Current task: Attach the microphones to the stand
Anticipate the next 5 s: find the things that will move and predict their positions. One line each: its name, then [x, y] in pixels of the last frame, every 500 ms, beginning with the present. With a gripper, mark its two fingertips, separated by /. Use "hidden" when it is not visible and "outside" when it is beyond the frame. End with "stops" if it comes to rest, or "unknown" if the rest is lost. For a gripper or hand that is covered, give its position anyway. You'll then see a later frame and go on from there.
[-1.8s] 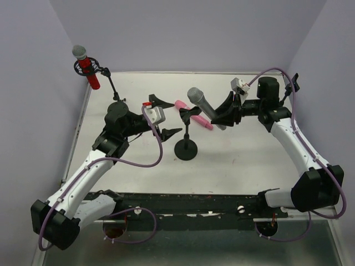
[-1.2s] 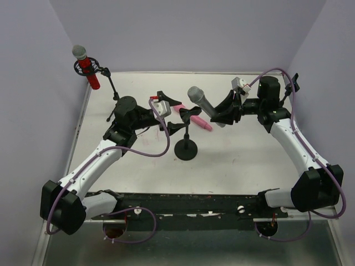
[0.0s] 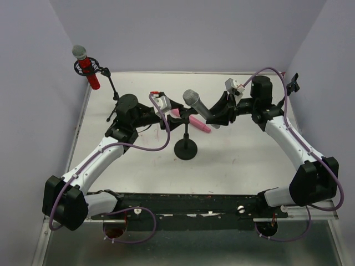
silver microphone: [200, 108] [200, 104] [202, 101] [196, 106] [198, 110] [198, 110] [201, 108] [201, 108] [201, 108] [200, 106] [180, 88]
black round-base microphone stand: [186, 137] [186, 137] [188, 135] [188, 135] [188, 136] [189, 136] [189, 135] [189, 135] [189, 135] [189, 134] [172, 118]
robot's left gripper: [184, 106]/[188, 120] [183, 105]/[189, 125] [185, 113]/[186, 116] [185, 114]/[186, 117] [185, 115]/[186, 119] [184, 111]/[187, 123] [178, 106]/[185, 127] [170, 118]/[180, 135] [186, 117]/[195, 130] [191, 118]/[194, 123] [179, 112]/[179, 112]
robot's right gripper: [206, 121]/[205, 114] [206, 117]/[205, 111] [208, 115]/[207, 109] [200, 120]/[199, 113] [197, 124]/[196, 118] [198, 125]/[197, 118] [199, 127]/[197, 113] [203, 128]/[203, 109] stops

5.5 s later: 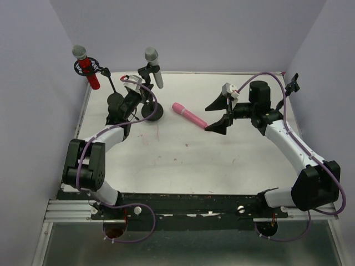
black round-base microphone stand: [278, 106] [278, 106] [278, 106] [278, 106] [278, 106] [278, 106] [278, 106] [277, 106] [255, 105] [211, 140] [209, 142]
robot's left gripper: [151, 83]/[151, 83] [150, 84]/[151, 85] [140, 85]/[154, 90] [125, 98]/[144, 105] [131, 128]/[148, 138] [133, 130]/[150, 141] stops
robot's right gripper: [205, 128]/[205, 110] [204, 128]/[204, 111] [204, 128]/[204, 111] [208, 127]/[211, 110] [241, 97]/[258, 88] [273, 107]/[291, 112] [270, 104]/[288, 105] [275, 99]/[282, 98] [250, 100]/[252, 98] [208, 135]/[208, 132] [203, 134]/[203, 131]

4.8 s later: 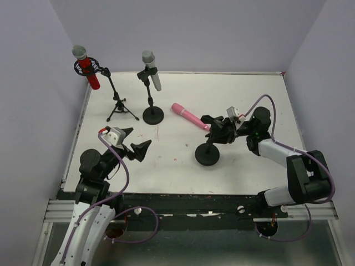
pink microphone: [191, 117] [191, 117] [191, 117] [191, 117] [191, 117] [191, 116] [194, 113] [215, 91] [218, 77] [209, 84] [207, 89]
robot's left gripper: [134, 128]/[151, 140] [134, 128]/[151, 140] [134, 128]/[151, 140] [133, 128]/[150, 140] [133, 128]/[150, 140] [133, 128]/[150, 140] [133, 128]/[150, 140] [139, 129]/[154, 140] [159, 109]/[168, 120] [197, 84]/[208, 92] [208, 82]/[213, 85]
robot's right gripper: [206, 139]/[205, 136] [206, 144]/[204, 132] [219, 139]/[219, 123] [221, 122]/[227, 113] [200, 123]/[208, 116] [199, 127]/[206, 121] [203, 124]/[207, 121] [223, 105]/[227, 102] [226, 95]/[230, 91] [221, 108]/[221, 102] [218, 112]/[217, 106]

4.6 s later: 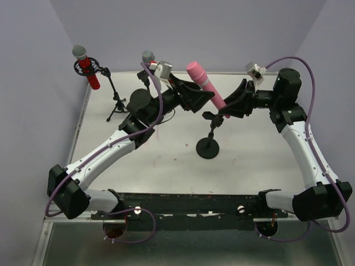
pink microphone: [207, 87] [206, 89] [190, 102] [168, 134] [169, 138] [173, 123] [196, 106] [205, 105] [206, 109] stops
robot's left gripper: [202, 83]/[213, 91] [209, 83]/[214, 86] [190, 94]/[194, 102] [174, 136]/[177, 145] [175, 136]/[177, 145] [177, 125]/[180, 134] [203, 97]/[205, 106] [207, 103]/[210, 111] [210, 106]/[213, 114] [212, 106]/[215, 114] [214, 107]/[216, 114]
robot's right gripper: [219, 110]/[219, 104] [218, 112]/[217, 107] [219, 120]/[220, 101] [218, 132]/[219, 113] [215, 129]/[215, 115] [214, 125]/[213, 119] [213, 126]/[213, 120] [213, 127]/[212, 120] [213, 127]/[212, 120] [213, 127]/[212, 120] [212, 134]/[211, 117]

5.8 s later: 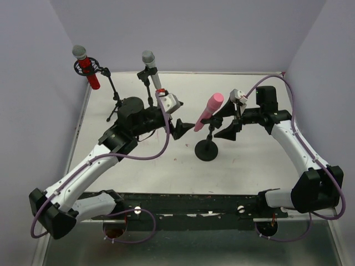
pink microphone: [209, 111] [209, 111] [209, 111] [199, 102] [187, 86] [175, 59] [174, 67] [177, 71] stops
black round-base microphone stand: [208, 141] [208, 141] [208, 141] [204, 136] [198, 124] [184, 98] [181, 103] stops
robot's left gripper: [183, 104]/[194, 123] [147, 124]/[163, 141] [144, 124]/[160, 140] [142, 123]/[159, 139] [137, 121]/[155, 136] [132, 119]/[151, 131] [131, 118]/[150, 130] [131, 119]/[150, 131] [122, 118]/[142, 124] [119, 124]/[139, 129] [120, 126]/[139, 132]
robot's right gripper: [214, 134]/[213, 117] [219, 141]/[218, 123] [213, 144]/[212, 131] [204, 136]/[203, 134] [189, 115]/[189, 113] [176, 89]/[176, 88] [175, 99]/[176, 97] [182, 112]/[185, 101] [237, 95]/[251, 86] [258, 105]/[279, 102] [248, 120]/[267, 118]

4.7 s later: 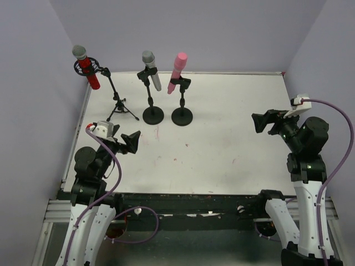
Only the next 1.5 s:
robot's right gripper: [255, 113]/[275, 111] [250, 119]/[269, 116] stops

